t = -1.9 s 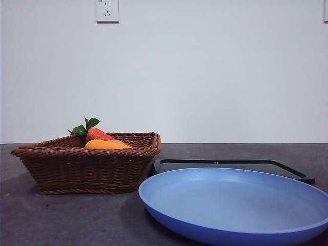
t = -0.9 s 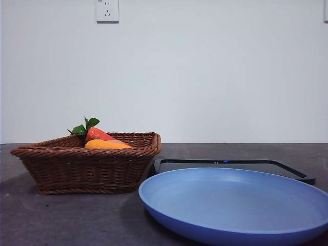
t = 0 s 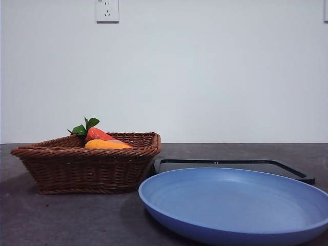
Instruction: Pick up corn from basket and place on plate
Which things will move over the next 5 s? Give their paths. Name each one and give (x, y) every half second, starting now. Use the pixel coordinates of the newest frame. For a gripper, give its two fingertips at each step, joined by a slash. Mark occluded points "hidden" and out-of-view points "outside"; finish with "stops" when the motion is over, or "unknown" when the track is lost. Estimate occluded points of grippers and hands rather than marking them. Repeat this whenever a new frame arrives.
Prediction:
blue plate: (236, 206) (236, 206) (236, 206) (235, 206) (235, 203) (255, 163) (271, 128) (273, 122) (273, 122) (269, 122) (243, 127)
orange-yellow corn cob: (109, 150) (109, 150) (109, 150) (109, 150) (109, 150) (109, 150) (109, 150) (109, 150) (112, 145) (116, 110) (162, 64)
brown egg: (115, 148) (115, 148) (115, 148) (115, 148) (115, 148) (115, 148) (115, 148) (115, 148) (129, 147) (139, 147) (139, 147)
left gripper: outside outside outside outside outside (30, 76)/(67, 43) (66, 106)/(104, 84) (88, 147)/(132, 136) (96, 159)/(132, 154) (106, 126)/(131, 119) (152, 86)/(177, 72)
right gripper: outside outside (294, 140)/(318, 154) (283, 189)/(299, 197) (288, 188)/(294, 191) (311, 142)/(315, 146) outside outside outside (323, 101)/(327, 105) (297, 120)/(302, 123)

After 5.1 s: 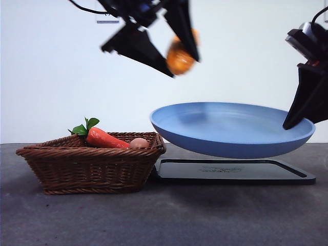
blue plate: (233, 129) (231, 124) (233, 134) (229, 142) (228, 158) (229, 161) stops
orange-yellow corn cob: (182, 52) (216, 103) (233, 126) (238, 138) (237, 154) (237, 157) stops
left gripper: (173, 76)/(198, 61) (195, 126)/(229, 118) (198, 103)/(241, 85) (202, 72)/(244, 49) (203, 67)/(245, 43) (201, 67)/(243, 44) (183, 73)/(222, 52) (185, 71)/(203, 62) (193, 66)/(196, 63) (199, 46)/(202, 44) outside
right gripper: (285, 128)/(290, 131) (283, 122)/(288, 125) (284, 133)/(288, 137) (277, 139)/(281, 142) (274, 154)/(279, 158) (270, 147)/(287, 156) (280, 55)/(299, 68) (301, 64)/(311, 72) (301, 83)/(309, 87) stops

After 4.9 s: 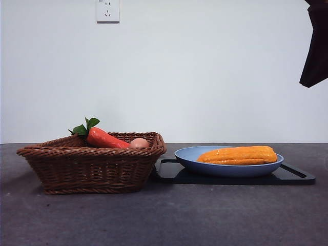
right gripper: (301, 83)/(309, 87) (301, 83)/(309, 87) (301, 83)/(309, 87) (295, 80)/(302, 84) (284, 60)/(290, 64) (282, 29)/(286, 33) outside outside outside outside outside

